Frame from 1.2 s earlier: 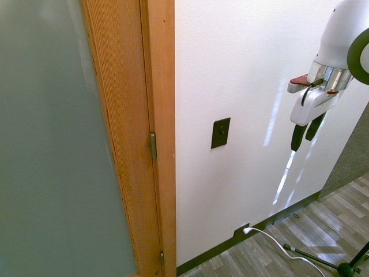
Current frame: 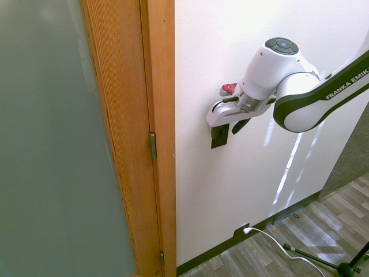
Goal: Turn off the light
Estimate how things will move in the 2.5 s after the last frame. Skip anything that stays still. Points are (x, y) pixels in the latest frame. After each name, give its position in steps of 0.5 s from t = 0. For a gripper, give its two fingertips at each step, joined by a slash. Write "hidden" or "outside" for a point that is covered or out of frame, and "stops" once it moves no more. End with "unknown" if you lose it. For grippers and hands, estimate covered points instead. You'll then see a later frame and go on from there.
robot gripper: (214, 140)/(234, 134) (217, 138)/(229, 134) (220, 136)/(225, 134) (221, 137)/(223, 136) (221, 140)/(224, 139) (222, 140)/(224, 139)

